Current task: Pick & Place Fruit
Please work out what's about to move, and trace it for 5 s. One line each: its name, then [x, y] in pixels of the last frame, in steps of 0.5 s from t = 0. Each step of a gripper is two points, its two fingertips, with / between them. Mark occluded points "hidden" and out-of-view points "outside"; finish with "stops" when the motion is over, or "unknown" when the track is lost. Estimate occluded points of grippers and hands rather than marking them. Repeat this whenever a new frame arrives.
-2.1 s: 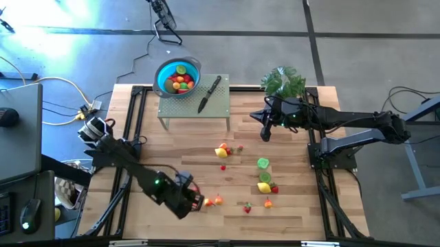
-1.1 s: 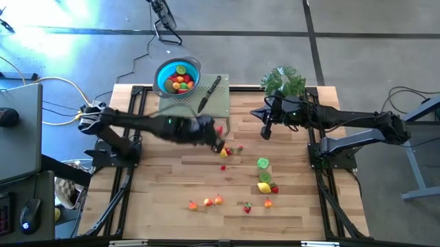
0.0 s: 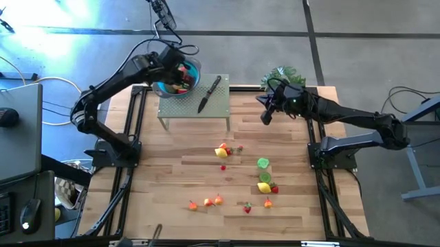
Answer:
red strawberry: [182, 69] hidden hidden hidden hidden hidden hidden hidden hidden [174, 77] [174, 77]
robot's left gripper: [181, 78]/[181, 78] [170, 77]/[170, 77] [169, 80]/[169, 80] [167, 78]/[171, 79] [180, 71]/[181, 71] [199, 79]/[199, 79] [214, 87]/[214, 87] [222, 93]/[222, 93] [223, 102]/[223, 102] [220, 126]/[220, 126] [216, 140]/[216, 140]

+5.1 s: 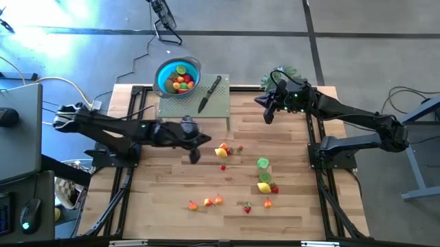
small orange-pink pear: [223, 147] [223, 147] [223, 147] [223, 147] [223, 147] [223, 147] hidden hidden hidden [232, 141] [232, 141]
robot's left gripper: [212, 139]/[212, 139] [201, 139]/[201, 139] [206, 132]/[207, 136] [215, 125]/[217, 136] [218, 136]/[219, 146] [223, 141]/[224, 153] [221, 145]/[221, 157] [220, 147]/[221, 159] stops
robot's right gripper: [255, 100]/[255, 100] [252, 106]/[252, 106] [251, 105]/[251, 105] [251, 105]/[251, 105] [251, 109]/[251, 109] [252, 111]/[252, 111] stops

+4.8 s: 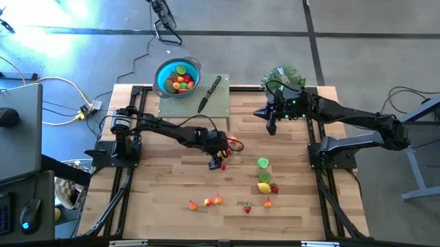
yellow lemon: [221, 152] [221, 152] [221, 152] [221, 152] [221, 151] [223, 147] [226, 122] [217, 99] [205, 80] [197, 70] hidden
robot's left gripper: [222, 149]/[223, 161] [222, 149]/[223, 161] [221, 150]/[222, 160] [221, 151]/[223, 159] [221, 153]/[223, 160] [222, 147]/[225, 154] [227, 124]/[231, 132] [211, 89]/[219, 95] [199, 80]/[207, 85] [187, 69]/[195, 73] [173, 69]/[182, 71]
robot's right gripper: [253, 113]/[253, 113] [253, 113]/[253, 113] [253, 113]/[253, 113] [253, 113]/[253, 113] [253, 113]/[253, 113] [253, 114]/[253, 113] [253, 113]/[253, 113] [253, 113]/[253, 113] [253, 112]/[253, 112] [255, 106]/[255, 106] [257, 101]/[257, 101]

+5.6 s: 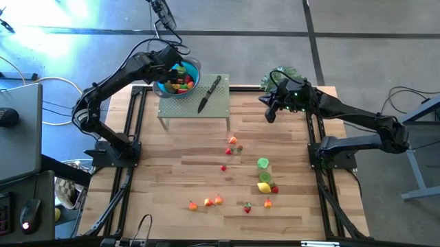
robot's left gripper: [162, 76]/[171, 77] [160, 75]/[170, 76] [159, 76]/[172, 77] [173, 66]/[186, 69] [189, 67]/[195, 70] [209, 96]/[209, 96] [229, 132]/[229, 132] [223, 145]/[223, 145] [208, 150]/[209, 150] [212, 156]/[222, 162] [218, 159]/[229, 165]
robot's right gripper: [259, 99]/[259, 99] [259, 99]/[259, 99] [259, 99]/[259, 99] [258, 101]/[258, 101] [258, 102]/[258, 102] [257, 112]/[257, 112] [256, 120]/[256, 120] [252, 119]/[252, 119] stops

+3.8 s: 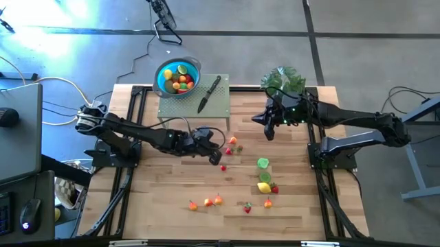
robot's left gripper: [219, 145]/[219, 146] [210, 152]/[216, 155] [218, 159]/[229, 164] [220, 159]/[230, 167] [224, 159]/[232, 166] [225, 160]/[230, 164] [227, 161]/[228, 163] [227, 162]/[228, 162] [231, 160]/[231, 160] [225, 143]/[225, 143] [216, 117]/[216, 117]

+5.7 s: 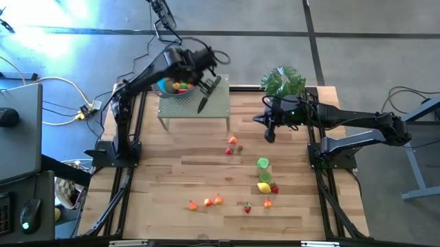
robot's left gripper: [195, 77]/[195, 77] [188, 63]/[188, 63] [188, 72]/[188, 72] [187, 70]/[189, 71] [184, 64]/[188, 66] [203, 79]/[204, 79] [213, 103]/[213, 103] [213, 141]/[213, 141] [200, 167]/[200, 167] [190, 197]/[190, 197] [193, 208]/[193, 208]
robot's right gripper: [253, 119]/[253, 119] [256, 110]/[256, 110] [256, 110]/[256, 110] [256, 110]/[256, 110] [256, 110]/[256, 110] [254, 113]/[254, 113] [260, 121]/[260, 121] [266, 121]/[266, 121] [263, 119]/[263, 119] stops

